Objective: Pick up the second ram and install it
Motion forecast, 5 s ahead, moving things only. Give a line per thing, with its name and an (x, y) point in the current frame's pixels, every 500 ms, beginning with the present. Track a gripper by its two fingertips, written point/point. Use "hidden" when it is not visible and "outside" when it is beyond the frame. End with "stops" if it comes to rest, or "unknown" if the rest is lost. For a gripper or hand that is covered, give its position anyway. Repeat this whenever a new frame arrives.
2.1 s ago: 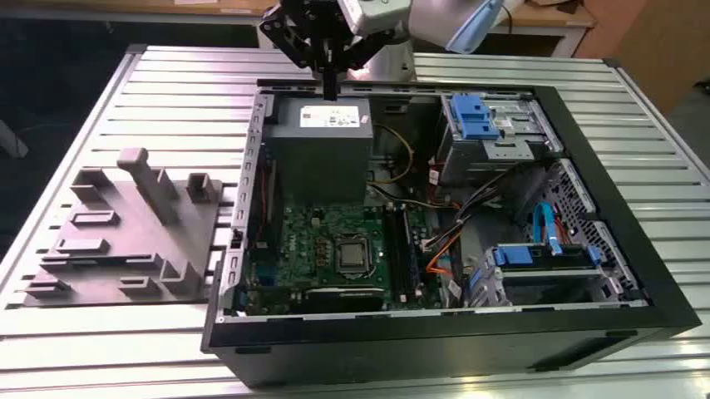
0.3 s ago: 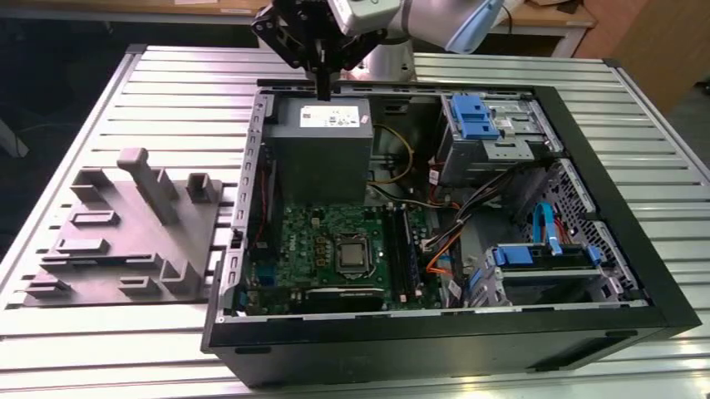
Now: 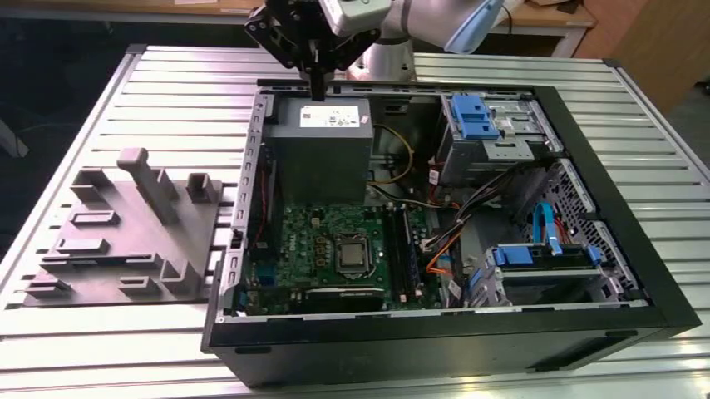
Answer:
gripper: (320, 97)/(320, 97) (312, 97)/(312, 97) (303, 97)/(303, 97) (296, 98)/(295, 98) (291, 98)/(290, 98) (282, 99)/(282, 99) (273, 99)/(273, 99) (262, 100)/(262, 100) (254, 101)/(254, 101) (245, 102)/(245, 102) (237, 104)/(237, 104)

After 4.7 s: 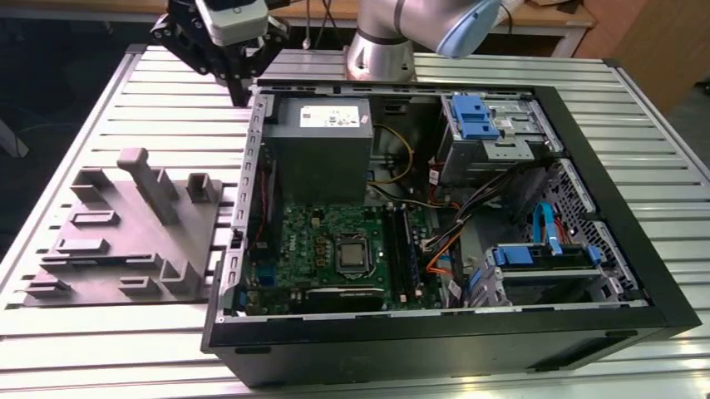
gripper: (242, 103)/(242, 103) (234, 104)/(234, 104) (228, 106)/(228, 106) (224, 107)/(224, 107) (220, 109)/(219, 109) (219, 109)/(219, 109) (217, 110)/(217, 110) (212, 112)/(212, 112) (206, 114)/(206, 114) (201, 116)/(201, 116) (192, 119)/(192, 119)

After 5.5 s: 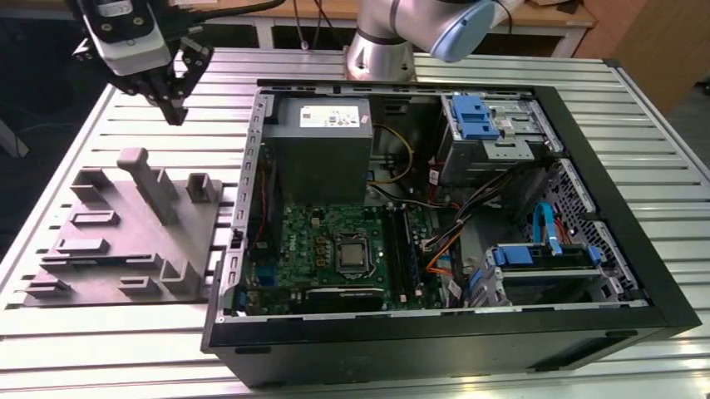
gripper: (179, 121)/(179, 121) (166, 124)/(166, 124) (153, 126)/(153, 126) (145, 128)/(145, 128) (142, 132)/(141, 132) (137, 137)/(137, 137) (132, 143)/(132, 143) (128, 149)/(128, 149) (124, 155)/(124, 155) (119, 161)/(119, 161) (112, 166)/(112, 166)

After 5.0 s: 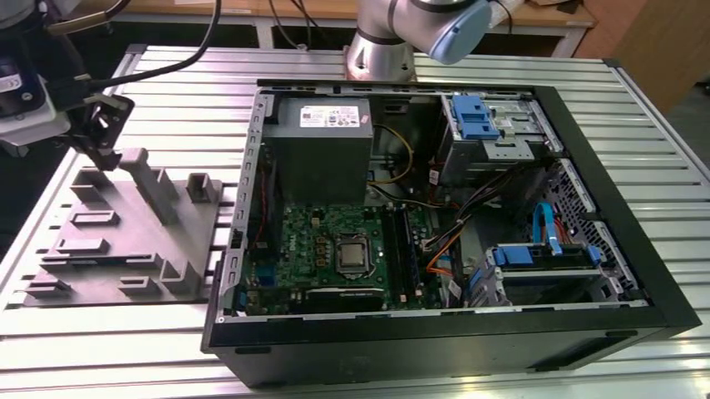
gripper: (112, 166)/(112, 166) (104, 171)/(103, 171) (100, 176)/(100, 176) (98, 182)/(98, 182) (97, 188)/(96, 188) (93, 193)/(93, 193) (91, 198)/(91, 198) (89, 204)/(89, 204) (88, 209)/(88, 209) stops

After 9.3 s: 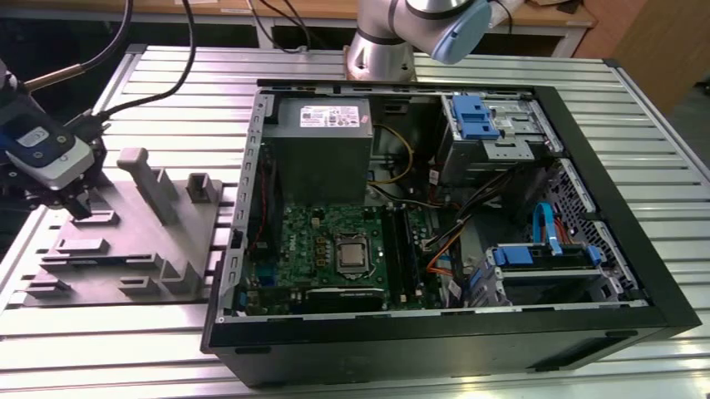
gripper: (86, 213)/(85, 213) (85, 214)/(85, 214) (85, 216)/(84, 216) (85, 217)/(85, 217) (86, 219)/(86, 219) (87, 220)/(87, 220) (88, 222)/(88, 222) (89, 224)/(89, 224) (91, 226)/(91, 226) (93, 228)/(93, 229) (95, 231)/(95, 231)

